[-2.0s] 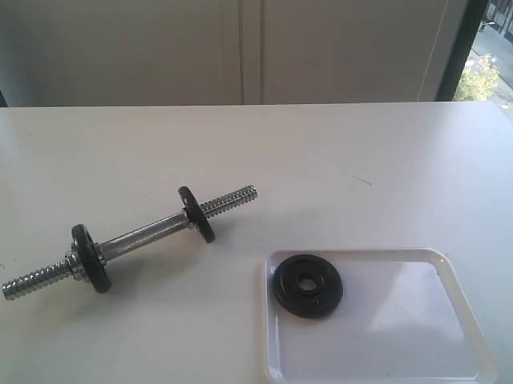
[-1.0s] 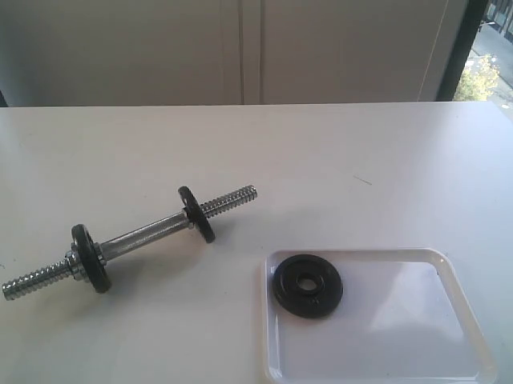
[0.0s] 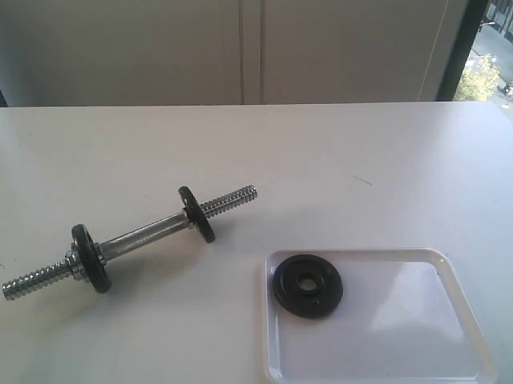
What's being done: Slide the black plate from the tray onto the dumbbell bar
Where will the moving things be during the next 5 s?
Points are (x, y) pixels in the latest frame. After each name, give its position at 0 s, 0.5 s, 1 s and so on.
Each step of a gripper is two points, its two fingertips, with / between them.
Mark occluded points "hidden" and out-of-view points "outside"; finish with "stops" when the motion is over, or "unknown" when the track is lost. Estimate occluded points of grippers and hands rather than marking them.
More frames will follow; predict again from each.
robot's left gripper: outside outside outside outside outside outside (9, 211)/(12, 213) (40, 191)/(43, 193) (111, 170)/(113, 171) (137, 191)/(139, 193) (148, 204)/(170, 229)

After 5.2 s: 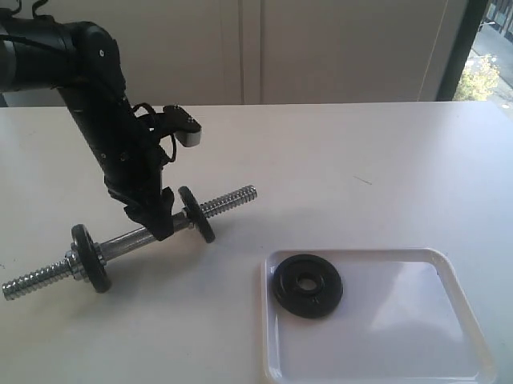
robot's left gripper: (148, 213)/(169, 238) (147, 220)/(166, 247) (147, 229)/(165, 257) (149, 225)/(168, 253) (153, 226)/(173, 253) (156, 230)/(174, 254) (159, 236)/(171, 250) (153, 240)/(165, 254) (155, 235)/(167, 249) (157, 239)/(168, 253) (156, 240)/(168, 254)

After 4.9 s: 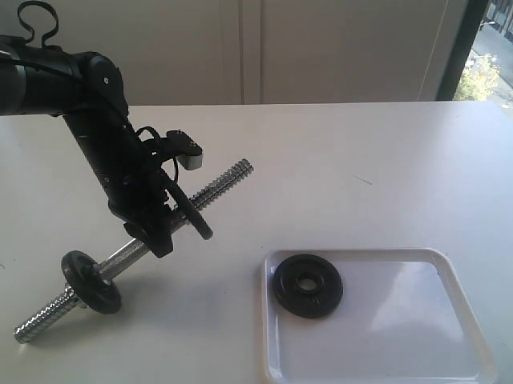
robot's right gripper: outside outside outside (472, 202)/(472, 202) (362, 227)/(362, 227) (323, 245)/(355, 222) (293, 252)/(358, 212) (286, 294)/(346, 255) (279, 307)/(337, 269) (279, 310)/(335, 272) (284, 317)/(336, 281)

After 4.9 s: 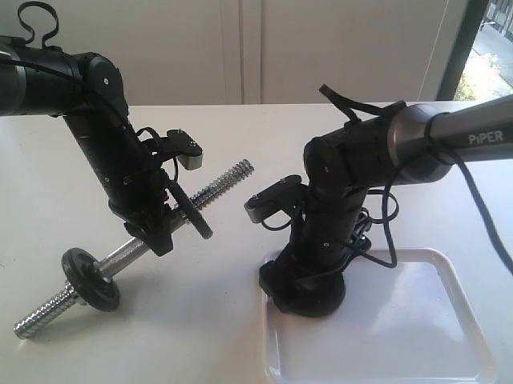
black weight plate: (310, 285) (310, 285) (320, 270) (327, 209) (325, 157) (300, 150) (264, 160) (258, 161) (257, 159) (269, 152) (269, 158)
robot's right gripper: (282, 314)/(335, 277) (285, 317)/(337, 281) (288, 289)/(343, 254) (298, 219)/(353, 216) (295, 145)/(328, 171) (284, 126)/(305, 164) (248, 136)/(270, 174) (237, 140)/(262, 177) (233, 144)/(258, 181) (253, 127)/(272, 169) (253, 135)/(273, 176)

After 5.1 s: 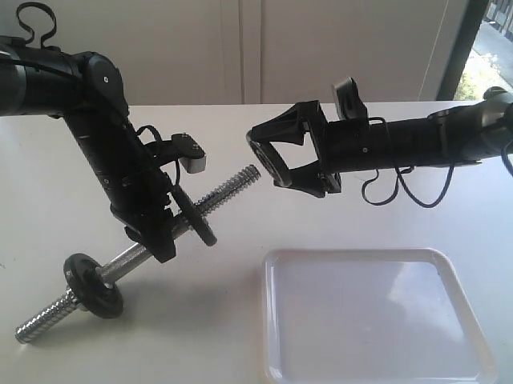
black weight plate: (269, 159) (265, 161) (264, 161) (262, 162) (256, 167) (249, 172) (238, 180) (222, 194) (215, 199) (212, 201) (210, 202)
chrome dumbbell bar with plates: (138, 254) (139, 253) (140, 252) (141, 251) (143, 250) (145, 249) stops
robot's left gripper: (161, 246)/(170, 260) (161, 245)/(171, 260) (162, 244)/(172, 258) (163, 241)/(173, 256) (165, 241)/(175, 255) (167, 241)/(177, 255) stops
robot's right gripper: (251, 137)/(272, 178) (236, 142)/(258, 184) (245, 139)/(266, 180) (245, 138)/(266, 181) (240, 142)/(262, 184) (230, 149)/(254, 190) (211, 161)/(238, 200) (192, 176)/(223, 212) (187, 181)/(219, 215) stops

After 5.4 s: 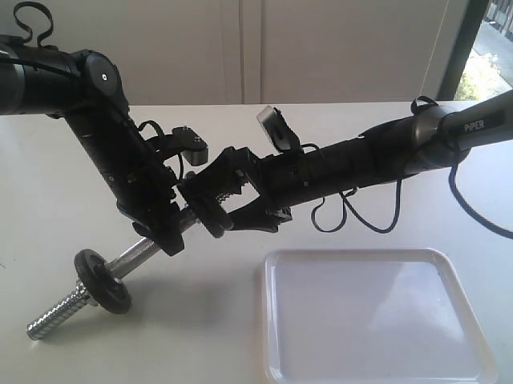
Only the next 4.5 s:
black weight plate: (208, 202) (211, 201) (213, 201) (213, 209) (218, 220) (221, 227) stops
chrome dumbbell bar with plates: (147, 248) (147, 248) (147, 249) (147, 252) (146, 256) stops
robot's left gripper: (170, 239)/(181, 253) (170, 239)/(181, 253) (171, 239)/(181, 253) (171, 239)/(182, 253) (173, 243)/(184, 256) (175, 255)/(186, 268) (175, 256)/(186, 269) (175, 251)/(193, 271) (171, 256)/(191, 277) (161, 249)/(189, 284)
robot's right gripper: (182, 190)/(218, 223) (184, 193)/(219, 225) (209, 173)/(238, 211) (233, 162)/(261, 200) (266, 159)/(275, 175) (271, 167)/(271, 167) stops

